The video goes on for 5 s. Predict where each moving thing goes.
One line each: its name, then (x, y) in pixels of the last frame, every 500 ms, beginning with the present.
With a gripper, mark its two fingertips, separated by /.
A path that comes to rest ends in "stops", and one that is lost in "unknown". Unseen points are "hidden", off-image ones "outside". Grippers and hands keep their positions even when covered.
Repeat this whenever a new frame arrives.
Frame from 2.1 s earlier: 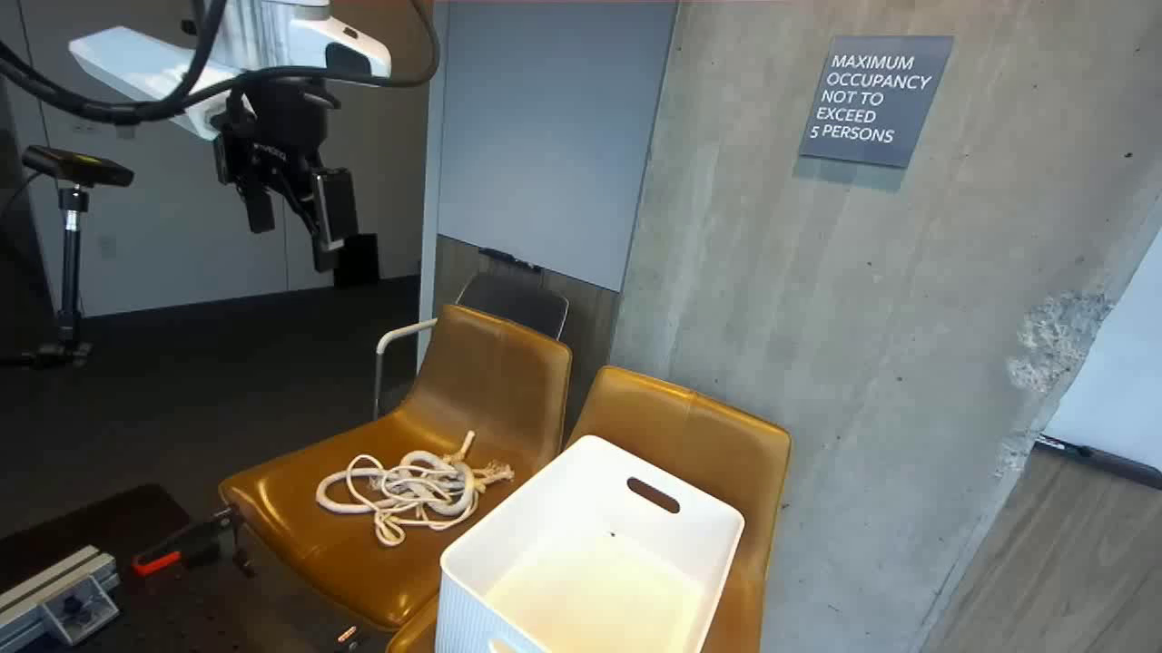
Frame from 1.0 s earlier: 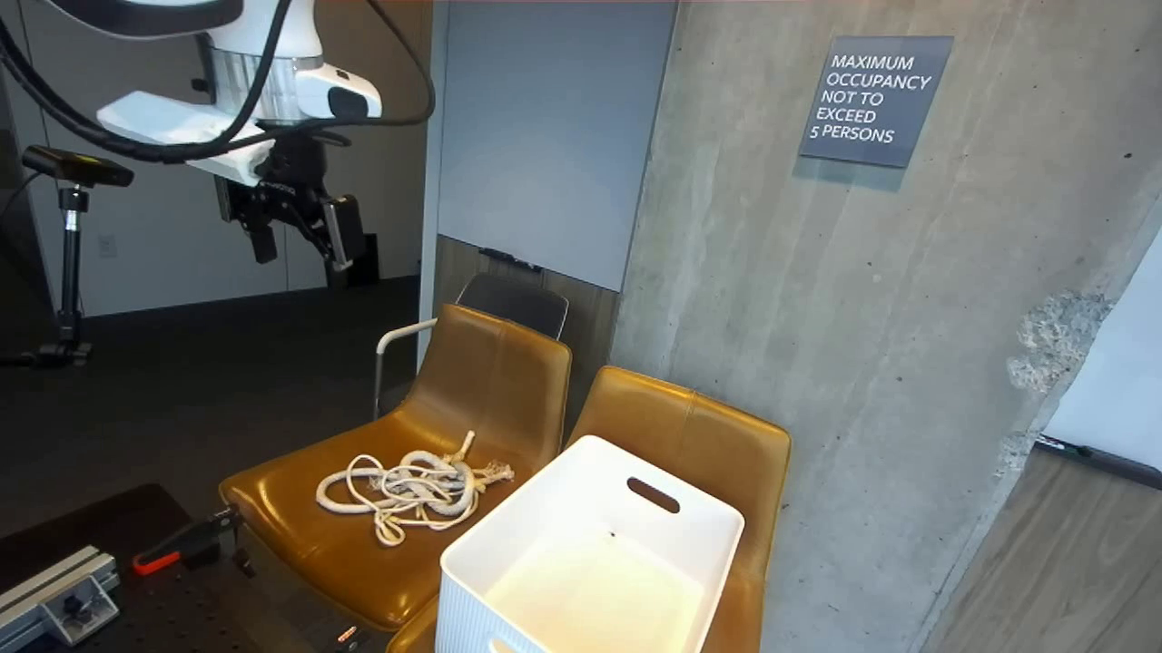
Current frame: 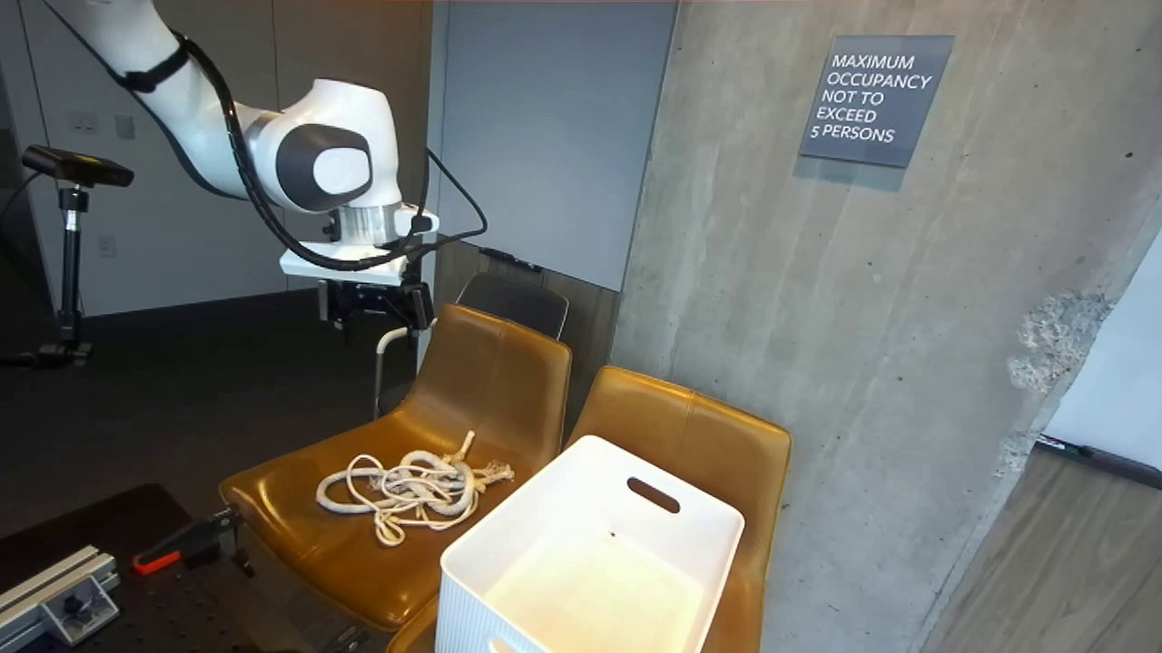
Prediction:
thick twisted white rope: (432, 473) (432, 473) (432, 473) (432, 474) (432, 476) (432, 477) (432, 477) (424, 463) (418, 414) (448, 342) (491, 276)
long thin white cord: (410, 497) (410, 497) (410, 497) (410, 497) (410, 498) (410, 499) (412, 499) (410, 488) (410, 453) (439, 394) (478, 340)
gripper: (413, 347)/(355, 342) (446, 390)/(395, 386) (471, 432)/(423, 430) (489, 462)/(443, 462) (486, 490)/(441, 489) (479, 502)/(448, 501) (467, 504)/(463, 504) (451, 465)/(451, 465) (451, 389)/(451, 389) (477, 282)/(477, 282) (536, 201)/(536, 201)

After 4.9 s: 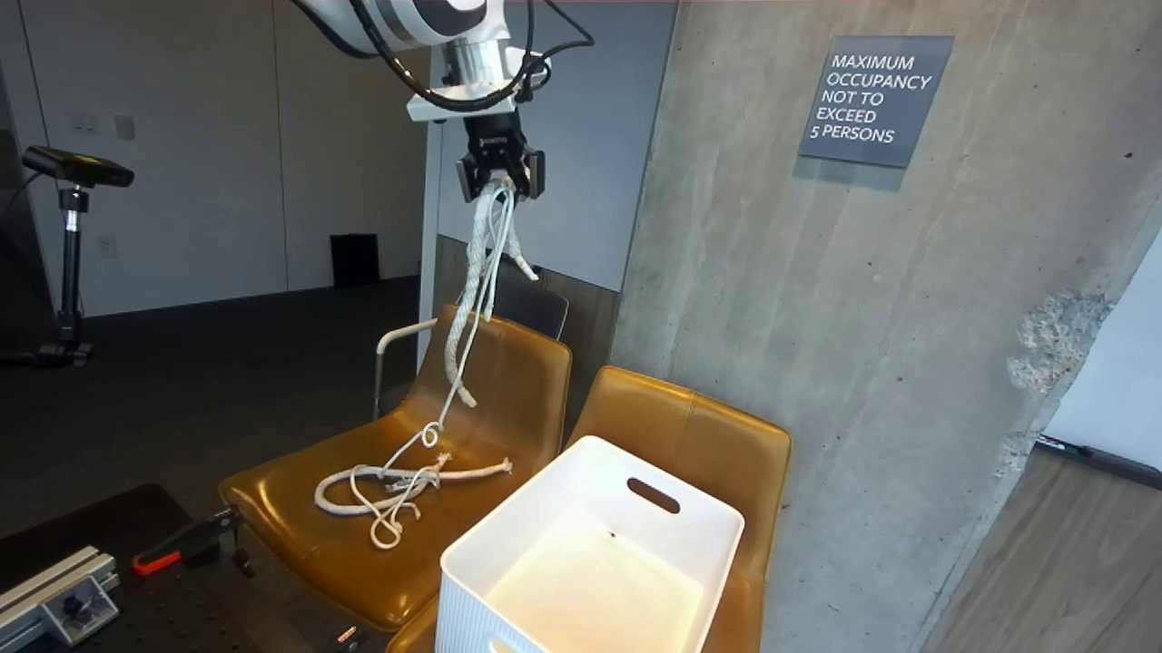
thick twisted white rope: (470, 290) (548, 243) (599, 276) (635, 356) (621, 450) (619, 526) (624, 586) (622, 610) stops
long thin white cord: (459, 350) (527, 318) (563, 352) (596, 405) (563, 469) (551, 517) (551, 549) (550, 560) stops
gripper: (515, 219)/(515, 219) (598, 153)/(598, 153) (657, 198)/(657, 198) (700, 299)/(700, 299) (671, 414)/(671, 414) (648, 472)/(641, 469) (663, 459)/(621, 445) (618, 448)/(556, 438) (533, 449)/(475, 454) (465, 433)/(411, 446) (443, 436)/(392, 448)

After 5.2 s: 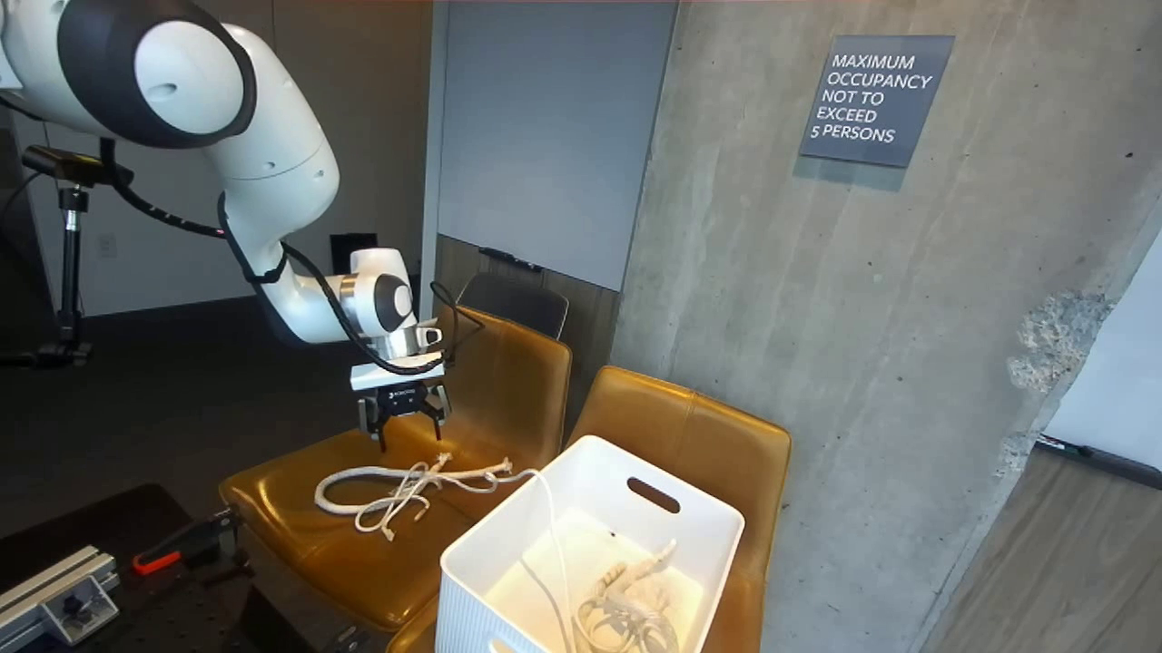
short frayed white rope: (423, 483) (423, 483) (423, 483) (419, 490) (419, 491) (423, 496) (430, 503) (443, 497) (464, 457) (493, 389) (527, 326)
thick braided white rope: (394, 486) (394, 486) (394, 486) (394, 486) (394, 487) (400, 490) (414, 493) (424, 492) stops
gripper: (440, 437)/(390, 448) (445, 438)/(399, 446) (463, 462)/(419, 469) (470, 478)/(425, 485) (462, 486)/(416, 493) (465, 501)/(419, 507) (470, 512)/(440, 515) (473, 508)/(469, 509) (474, 456)/(474, 456) (478, 369)/(478, 369) (535, 268)/(535, 268)

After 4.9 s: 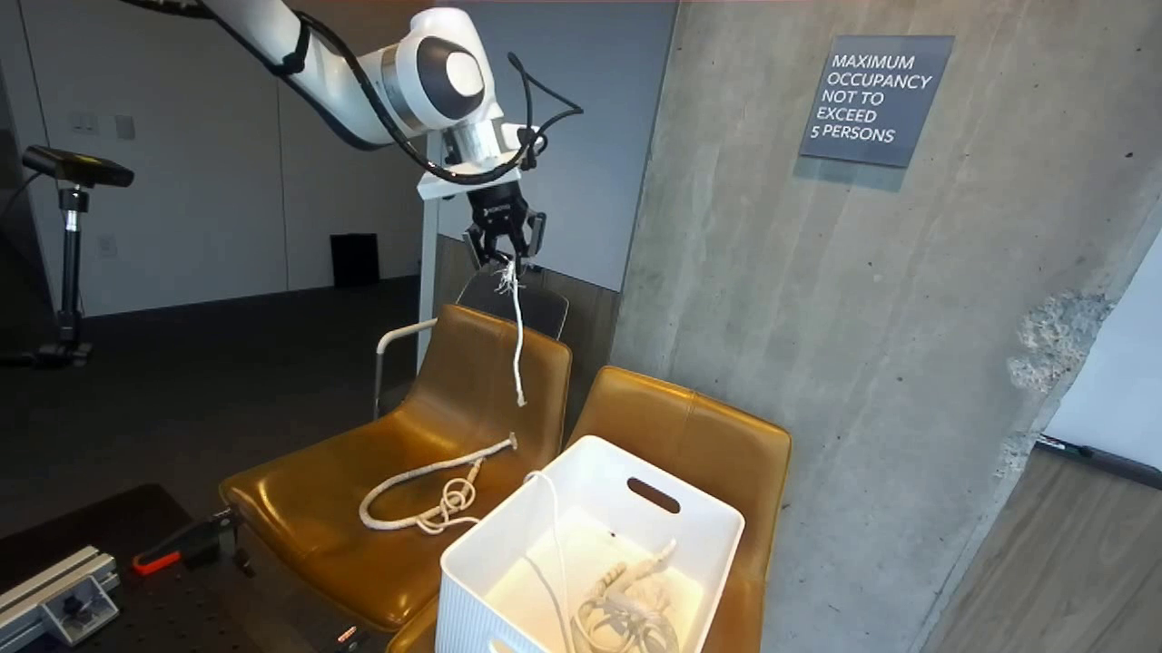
short frayed white rope: (517, 330) (587, 301) (619, 345) (656, 472) (641, 588) (634, 604) stops
gripper: (523, 279)/(523, 279) (607, 226)/(607, 226) (647, 297)/(647, 297) (671, 409)/(668, 409) (681, 434)/(642, 422) (590, 445)/(531, 433) (489, 454)/(431, 454) (446, 459)/(389, 462) (431, 477)/(377, 478) (430, 474)/(380, 475) (454, 469)/(408, 472)

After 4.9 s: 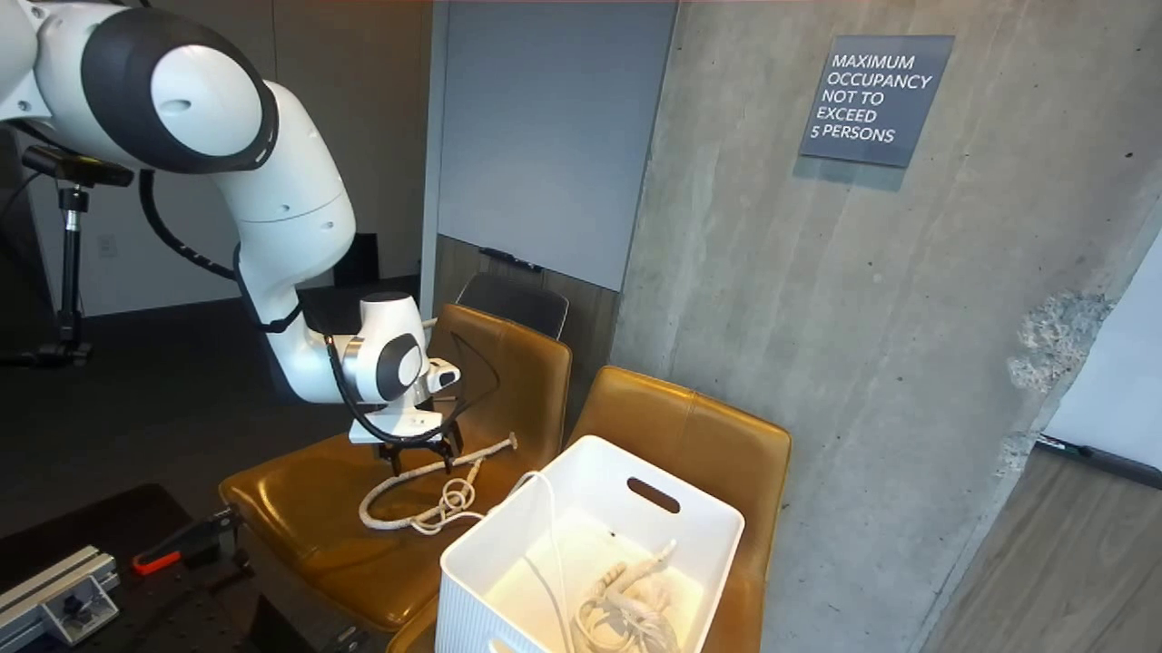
thick braided white rope: (425, 484) (425, 484) (426, 486) (435, 489) (433, 488) (415, 477) (435, 425) (508, 373) (589, 318) (560, 397) (514, 497)
gripper: (449, 469)/(402, 472) (482, 476)/(437, 479) (486, 507)/(444, 510) (484, 509)/(467, 510) (476, 509)/(473, 509) (443, 472)/(439, 473) (460, 377)/(456, 378) (537, 282)/(533, 283) (638, 198)/(633, 199) (702, 110)/(697, 113) (723, 179)/(718, 182)

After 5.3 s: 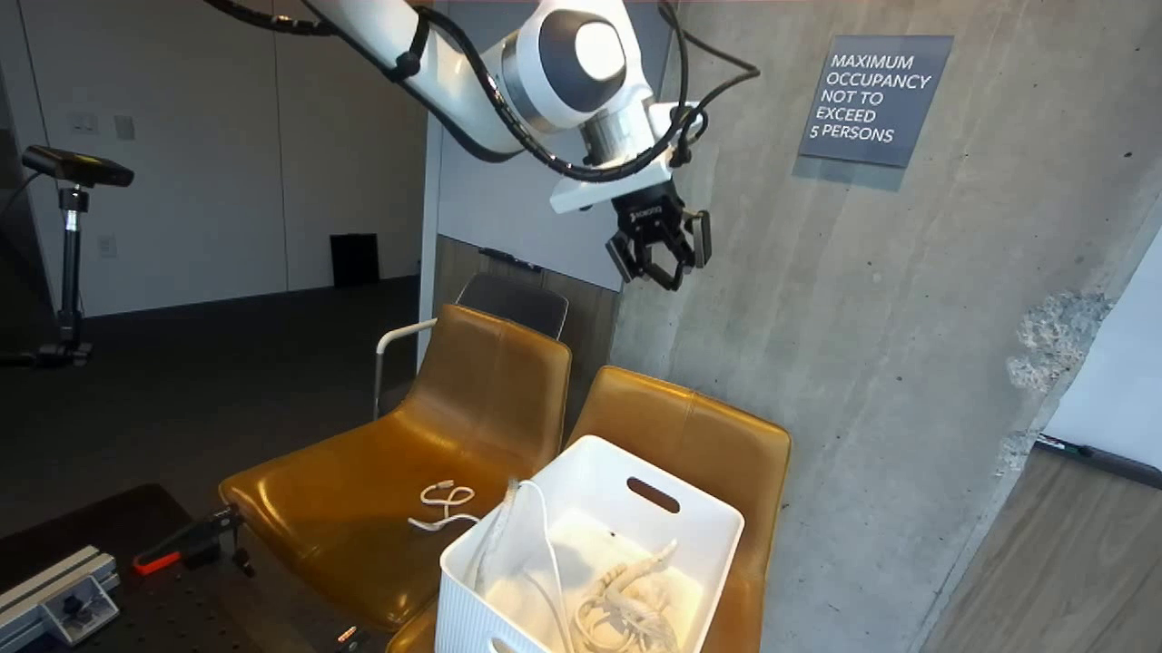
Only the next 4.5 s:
gripper: (684, 289)/(678, 290) (621, 402)/(594, 406) (577, 410)/(522, 428) (547, 390)/(496, 414) (530, 421)/(479, 445) (528, 439)/(479, 463) (533, 453)/(485, 476) (533, 465)/(508, 478) (533, 476)/(529, 478) (534, 471)/(530, 473)

